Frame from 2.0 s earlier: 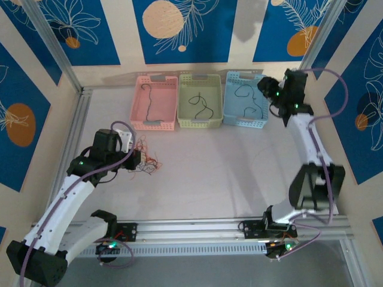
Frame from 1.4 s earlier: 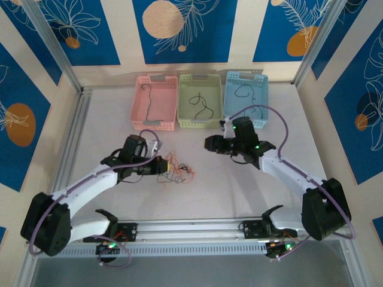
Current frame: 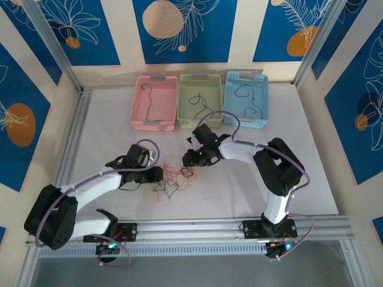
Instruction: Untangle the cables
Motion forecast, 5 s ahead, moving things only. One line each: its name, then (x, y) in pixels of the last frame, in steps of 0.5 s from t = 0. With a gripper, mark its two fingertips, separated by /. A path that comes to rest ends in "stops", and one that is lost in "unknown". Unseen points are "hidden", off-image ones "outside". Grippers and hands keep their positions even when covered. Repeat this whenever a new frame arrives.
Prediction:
kinked black cable: (171, 185) (171, 186) (171, 186) (171, 185) (174, 178) (189, 166) stops
coiled black cable: (187, 172) (186, 173) (186, 173) (187, 174) (201, 164) (236, 156) (229, 157) (223, 159) (224, 163) stops
orange cable: (178, 173) (178, 173) (178, 173) (178, 173) (181, 166) (218, 151) (212, 157) stops
orange cable: (166, 179) (166, 179) (166, 179) (165, 179) (164, 171) (171, 160) (169, 161) (169, 166) stops
green cable: (160, 182) (160, 183) (160, 183) (160, 183) (155, 178) hidden hidden (151, 171) stops
robot's left gripper: (155, 176)/(162, 175) (156, 177)/(163, 176) (156, 178)/(163, 177) (159, 178)/(162, 178) (158, 175)/(158, 175) (143, 166)/(144, 166) (144, 169)/(145, 169) (151, 171)/(151, 171) (152, 169)/(153, 169) stops
robot's right gripper: (185, 164)/(190, 164) (183, 165)/(189, 165) (181, 168)/(186, 168) (183, 168)/(184, 168) (198, 159)/(199, 159) (244, 150)/(244, 150) (234, 151)/(234, 151) (226, 150)/(229, 152) (206, 148)/(212, 147) (179, 170)/(185, 170) (177, 169)/(183, 170)

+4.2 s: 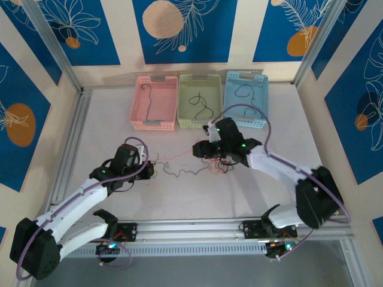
kinked black cable: (189, 169) (189, 169) (189, 169) (191, 169) (197, 169) (199, 169) (199, 169) (199, 169) (201, 168) (218, 165) (227, 159)
coiled black cable: (225, 165) (225, 165) (225, 165) (224, 165) (223, 165) (223, 165) (223, 165) (213, 162) (197, 156) (161, 152) (153, 151)
orange cable: (211, 157) (211, 156) (211, 156) (211, 155) (211, 155) (211, 155) (211, 155) (199, 154) (180, 153) (149, 156) (144, 158)
orange cable: (169, 166) (169, 166) (169, 166) (171, 166) (177, 166) (180, 166) (180, 166) (173, 166) (163, 166) (145, 168) (143, 170)
green cable: (153, 170) (153, 170) (153, 170) (156, 171) (163, 174) (166, 175) stops
robot's left gripper: (152, 168)/(153, 168) (152, 168)/(153, 168) (152, 168)/(153, 168) (148, 168)/(151, 168) (140, 169)/(149, 168) (174, 146)/(187, 149) (198, 142)/(211, 149) (202, 149)/(202, 149) (159, 141)/(159, 141) (125, 142)/(125, 142) (126, 148)/(127, 148)
robot's right gripper: (193, 151)/(198, 150) (177, 171)/(184, 171) (178, 170)/(182, 170) (192, 163)/(193, 163) (234, 157)/(234, 157) (225, 161)/(225, 161) (225, 160)/(225, 161) (225, 161)/(225, 161) (227, 160)/(227, 160) (245, 159)/(246, 159) (254, 143)/(254, 143)

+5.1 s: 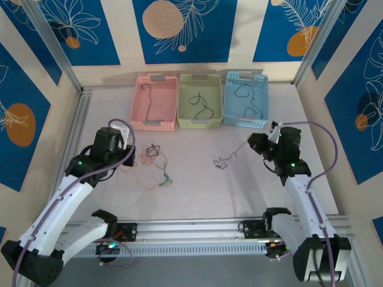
kinked black cable: (229, 157) (251, 116) (241, 107) (255, 90) (241, 91) (225, 85) (194, 97) (198, 97) (197, 100) stops
robot's right gripper: (249, 137)/(250, 137) (258, 91)/(259, 91) (260, 73)/(261, 73) (260, 61)/(260, 61) (256, 58)/(256, 58) (228, 54)/(228, 54) (206, 63)/(207, 63) (196, 76)/(202, 77) (226, 75)/(235, 77) (243, 97)/(252, 99) (248, 103)/(256, 104)

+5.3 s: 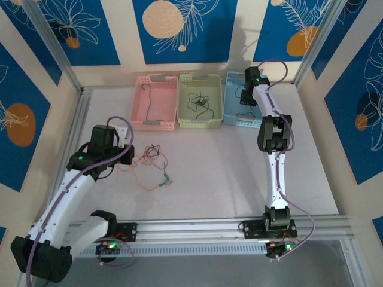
black cable: (247, 102) (226, 96) (205, 90) (194, 92) (197, 105) stops
coiled black cable: (153, 151) (153, 151) (153, 151) (153, 151) (153, 151) (153, 151) (168, 164) (171, 166) (174, 168) stops
orange cable: (147, 158) (147, 158) (147, 158) (147, 158) (147, 158) (148, 158) (168, 169) (174, 171) (180, 173) stops
orange cable: (144, 172) (144, 172) (144, 172) (144, 172) (144, 172) (147, 172) (155, 173) (159, 181) (162, 189) stops
robot's left gripper: (132, 150)/(132, 150) (132, 150)/(132, 150) (132, 150)/(133, 150) (133, 151)/(133, 151) (133, 151)/(133, 151) (140, 149)/(141, 150) (165, 149)/(166, 149) (151, 173)/(151, 173) (152, 183)/(153, 183) stops
robot's right gripper: (250, 103)/(250, 103) (213, 71)/(213, 71) (200, 50)/(200, 50) (200, 69)/(201, 69) (195, 85)/(203, 85) (201, 86)/(210, 85) (199, 140)/(205, 139) (176, 151)/(180, 151) (172, 160)/(178, 159) stops

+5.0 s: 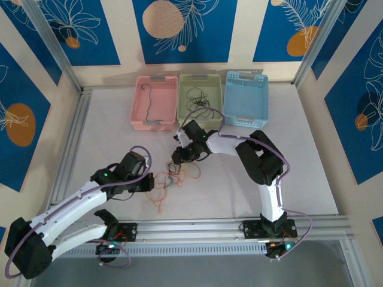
coiled black cable: (174, 169) (177, 166) (208, 114) (227, 100) (222, 94) (212, 95) (208, 114) stops
orange cable: (180, 173) (183, 174) (188, 143) (195, 142) (197, 142) (197, 142) (197, 142) (197, 142) (197, 142) (191, 138) (235, 94)
orange cable: (162, 189) (162, 189) (164, 185) (165, 182) (167, 181) stops
green cable: (171, 179) (171, 178) (178, 173) stops
robot's right gripper: (173, 162)/(177, 161) (180, 159)/(180, 159) (215, 108)/(215, 108) (230, 94)/(230, 94) (243, 94)/(243, 95) (216, 87)/(219, 88) (216, 104)/(223, 106) (205, 139)/(214, 138) (209, 143)/(215, 142) (210, 126)/(210, 126) (236, 43)/(237, 43)

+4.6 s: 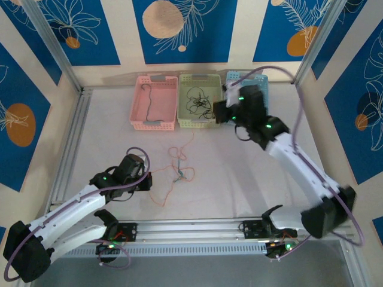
orange cable: (190, 138) (247, 84) (239, 61) (244, 65) (242, 94) (242, 101) (244, 102) stops
orange cable: (169, 182) (169, 182) (169, 182) (169, 182) (169, 182) (169, 182) (169, 182) (169, 181) (169, 179) (162, 168) (161, 170)
robot's left gripper: (150, 180)/(151, 180) (150, 180)/(151, 180) (150, 180)/(150, 180) (150, 181)/(150, 181) (150, 181)/(150, 181) (150, 182)/(150, 182) (150, 182)/(150, 182) (150, 182)/(150, 182) (149, 175)/(149, 175) (143, 155)/(144, 155) (137, 162)/(138, 162)
robot's right gripper: (214, 104)/(215, 104) (236, 34)/(237, 34) (250, 7)/(250, 7) (254, 1)/(255, 2) (248, 45)/(248, 46) (256, 80)/(256, 80) (254, 78)/(254, 78) (239, 88)/(245, 92) (230, 97)/(237, 99) (187, 150)/(193, 150) (177, 160)/(183, 161)

